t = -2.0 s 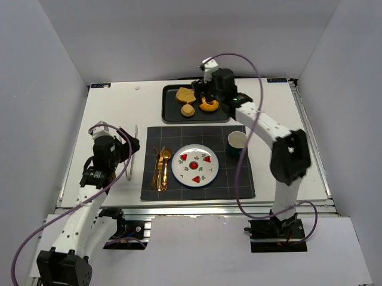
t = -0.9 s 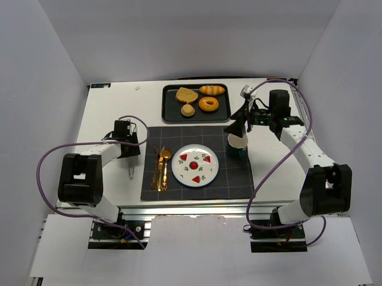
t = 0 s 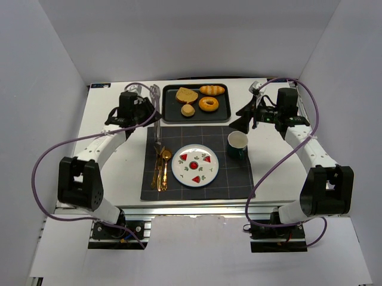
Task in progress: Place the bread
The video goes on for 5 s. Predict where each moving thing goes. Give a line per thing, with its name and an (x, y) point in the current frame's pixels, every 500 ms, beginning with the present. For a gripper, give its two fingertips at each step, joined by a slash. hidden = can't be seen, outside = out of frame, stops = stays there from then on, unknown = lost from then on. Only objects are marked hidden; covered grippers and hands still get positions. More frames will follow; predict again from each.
metal tongs: (156, 118) (174, 107) (184, 112) (189, 113) (192, 113) (185, 118) (169, 154) (166, 166) (164, 163) (162, 156) (184, 125)
orange bagel: (209, 104) (209, 104) (209, 104) (209, 104) (212, 103) (209, 105) (197, 142) (193, 159) (190, 159) stops
robot's left gripper: (156, 118)/(161, 116) (175, 112)/(180, 109) (186, 117)/(191, 114) (189, 118)/(195, 114) (195, 116)/(196, 115) (188, 121)/(189, 120) (168, 164)/(169, 164) (165, 170)/(170, 168) (163, 166)/(169, 164) (164, 157)/(169, 155) (193, 119)/(196, 115)
robot's right gripper: (229, 124)/(235, 114) (232, 124)/(239, 113) (234, 123)/(241, 113) (234, 124)/(241, 114) (234, 123)/(241, 113) (238, 124)/(245, 113) stops

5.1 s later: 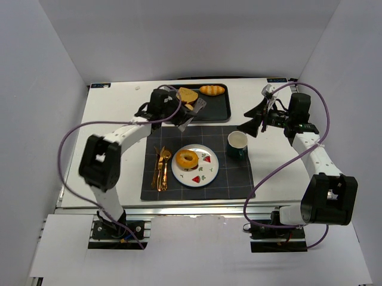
metal tongs: (192, 115) (200, 104) (202, 103) (204, 102) (205, 102) (204, 103) (197, 107) (183, 131) (178, 166) stops
long striped bread roll: (212, 90) (212, 90) (212, 90) (212, 89) (213, 89) (213, 89) (212, 90) (207, 114) (207, 157) (204, 165) (204, 163)
robot's left gripper: (193, 118)/(196, 115) (202, 109)/(204, 103) (205, 108)/(206, 102) (206, 108)/(207, 101) (207, 104)/(207, 101) (207, 106)/(207, 104) (201, 102)/(202, 100) (174, 148)/(177, 148) (177, 174)/(180, 175) (175, 172)/(183, 174) (179, 166)/(185, 167)

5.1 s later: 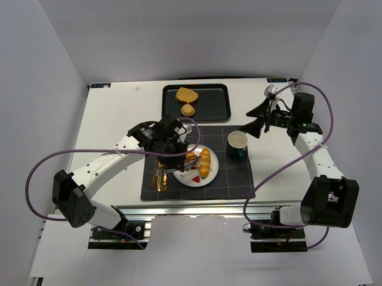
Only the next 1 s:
metal tongs: (178, 166) (141, 151) (123, 150)
robot's left gripper: (177, 168)/(183, 170) (140, 142)/(144, 142) (120, 156)/(128, 156)

